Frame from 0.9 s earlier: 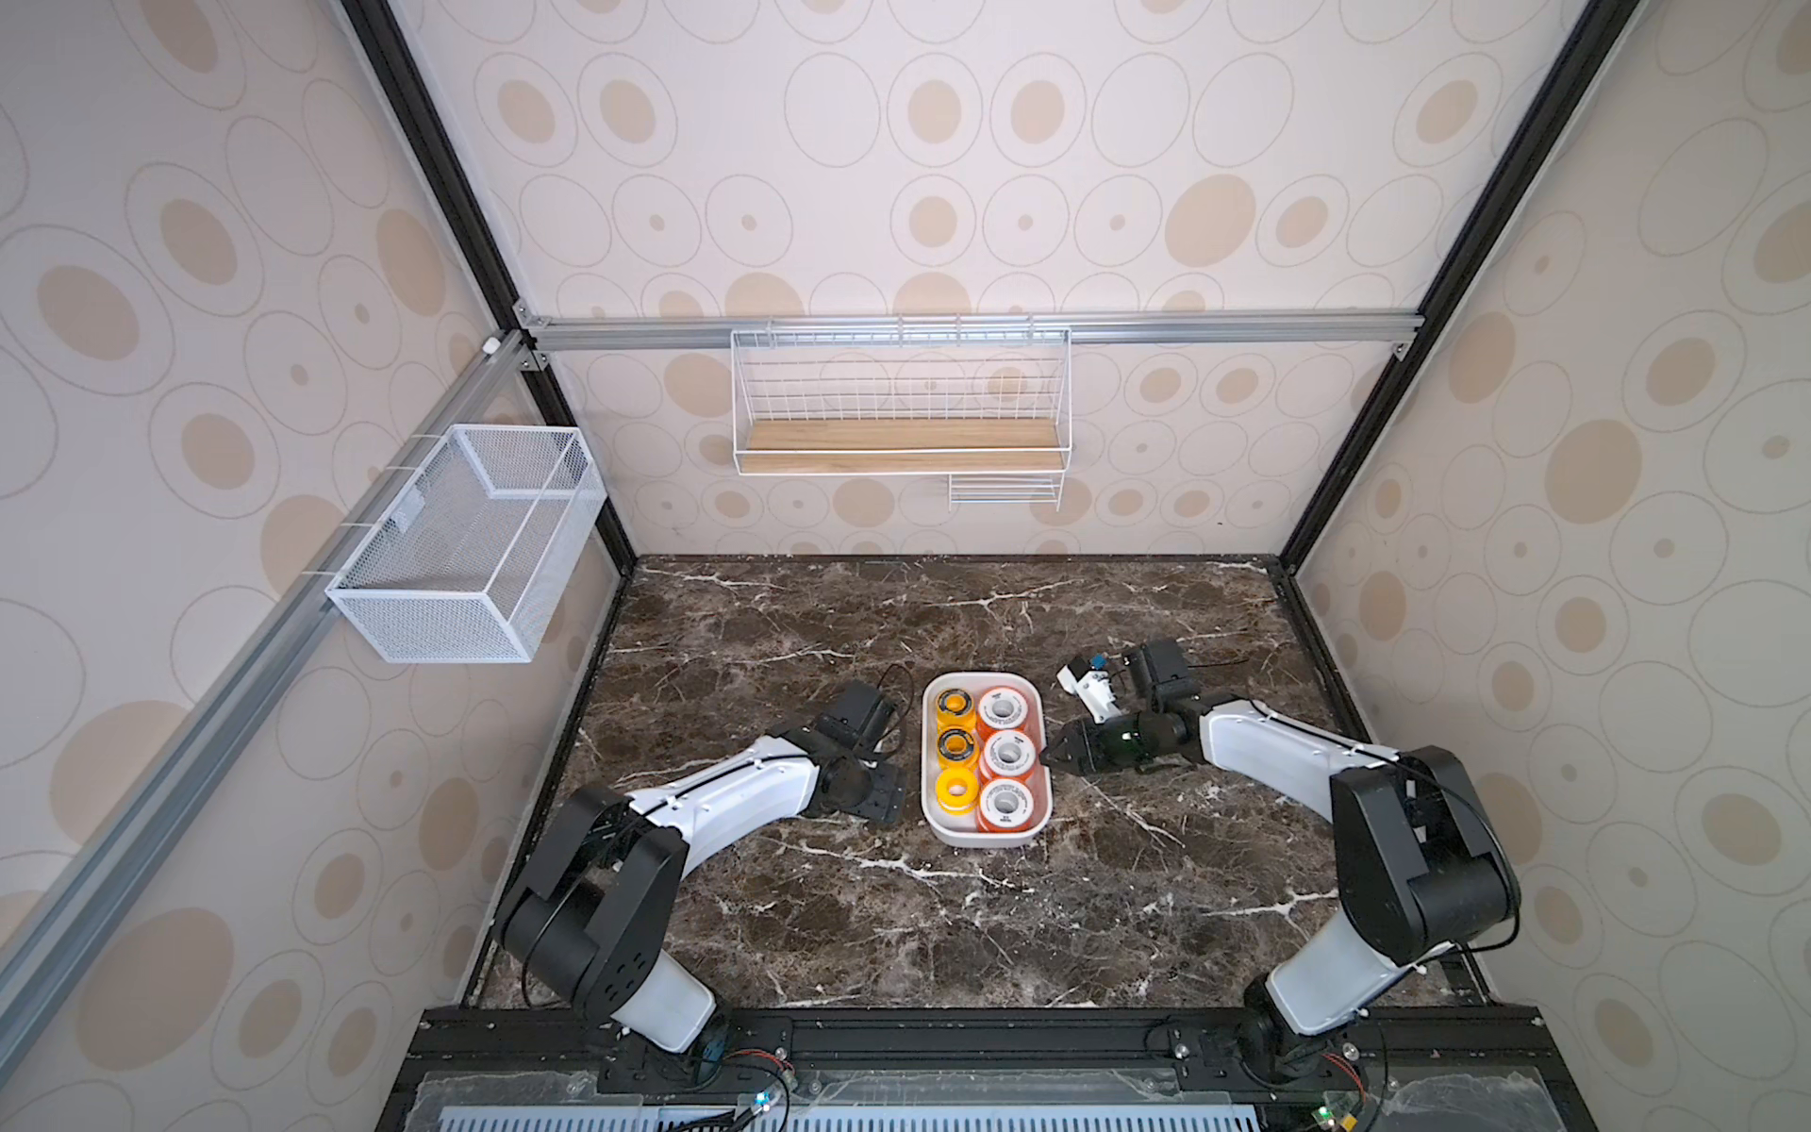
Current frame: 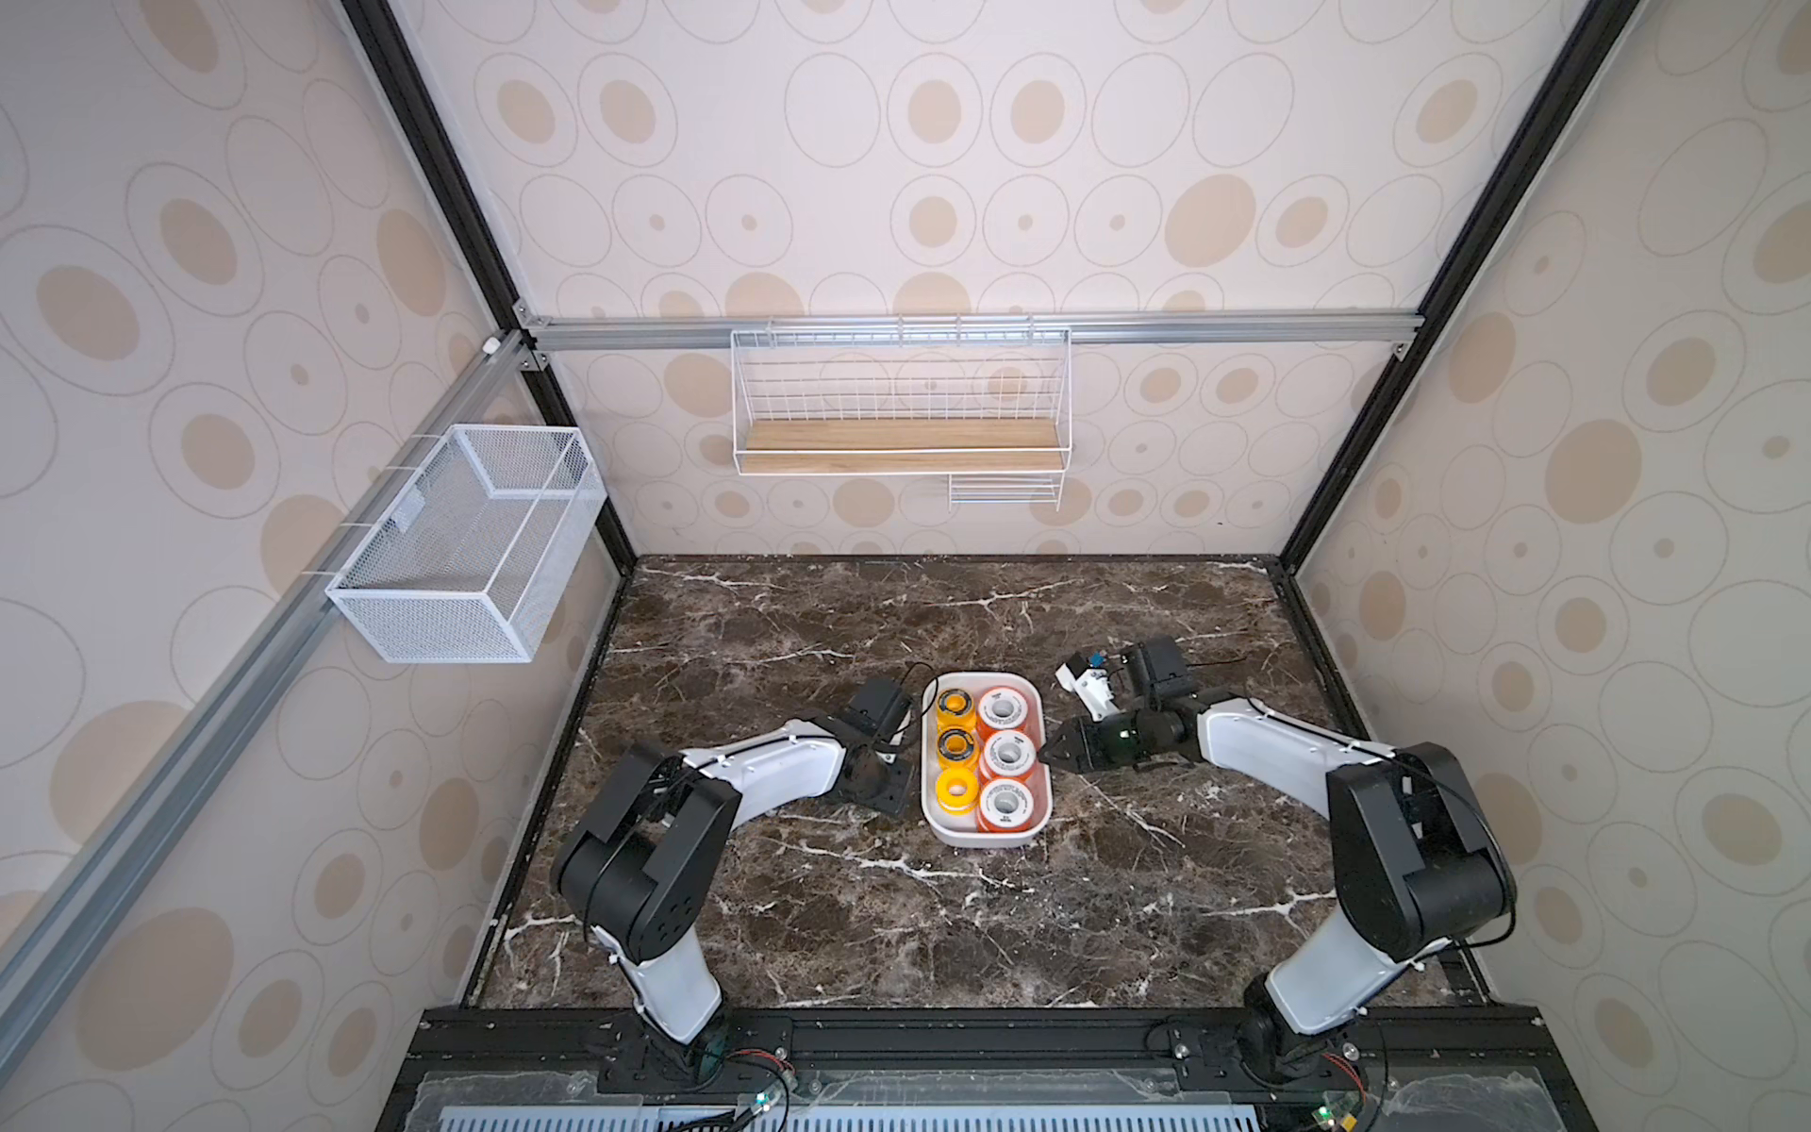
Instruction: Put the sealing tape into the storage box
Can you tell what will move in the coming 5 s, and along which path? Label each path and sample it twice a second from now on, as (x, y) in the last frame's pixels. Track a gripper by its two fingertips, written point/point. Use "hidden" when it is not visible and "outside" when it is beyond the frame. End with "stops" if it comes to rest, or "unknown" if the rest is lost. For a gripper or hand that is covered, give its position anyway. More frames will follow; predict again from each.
robot's left gripper: (870, 787)/(905, 795) (860, 765)/(897, 772) (894, 753)/(932, 761) (920, 757)/(958, 768) (930, 761)/(967, 779) (937, 773)/(971, 793) (944, 779)/(978, 799) (944, 781)/(979, 802) (941, 780)/(981, 802) (923, 747)/(966, 770) (858, 706)/(906, 724)
robot's right gripper: (1039, 757)/(1053, 758) (1039, 757)/(1053, 758) (1038, 757)/(1052, 759) (1038, 758)/(1051, 759) (1038, 756)/(1051, 758) (1038, 756)/(1051, 758) (1038, 756)/(1052, 758) (1038, 757)/(1052, 758) (1038, 757)/(1052, 758) (1040, 747)/(1058, 748) (1080, 730)/(1109, 726)

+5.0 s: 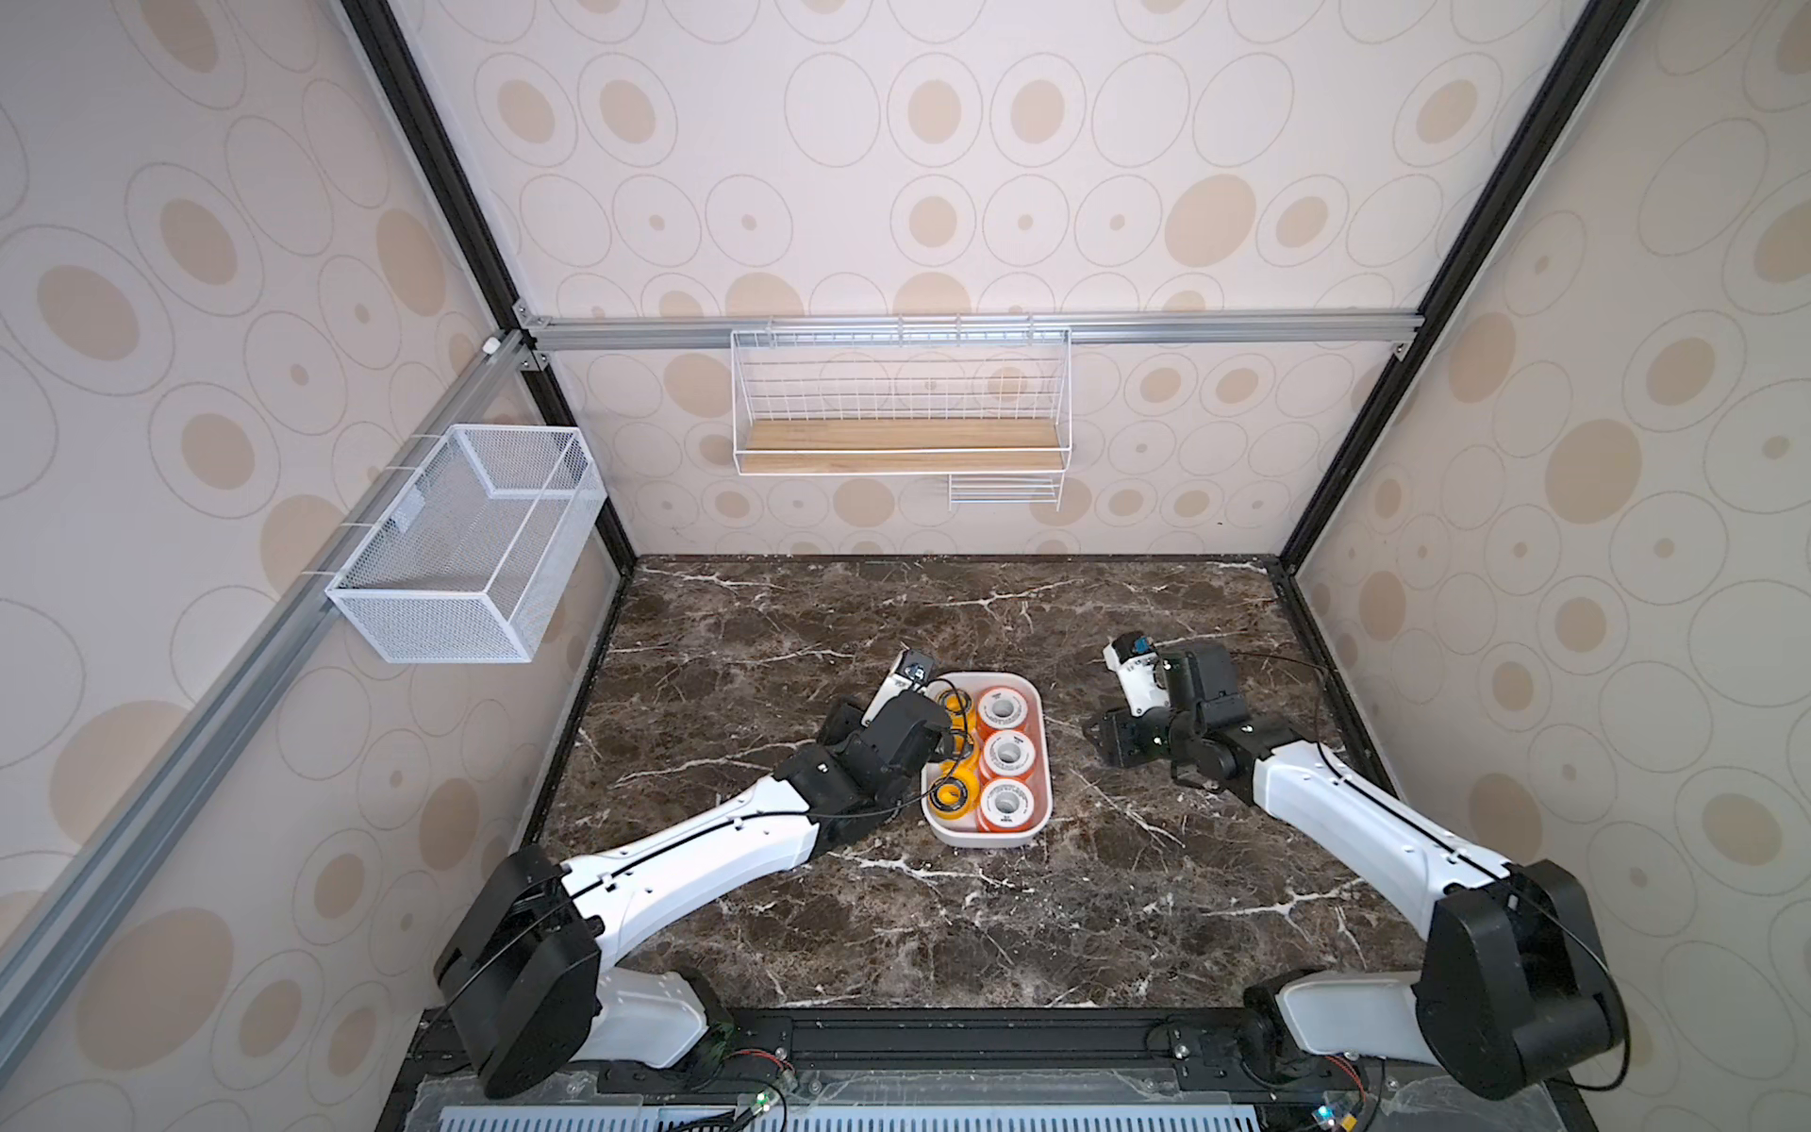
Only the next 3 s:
robot's left gripper: (853, 703)/(902, 721) (761, 684)/(817, 688) (654, 712)/(728, 696) (660, 715)/(731, 702) (694, 715)/(762, 712) stops
robot's right gripper: (1084, 728)/(1114, 723) (1152, 701)/(1200, 696) (1204, 706)/(1264, 707) (1211, 716)/(1271, 722) (1192, 713)/(1251, 715) stops

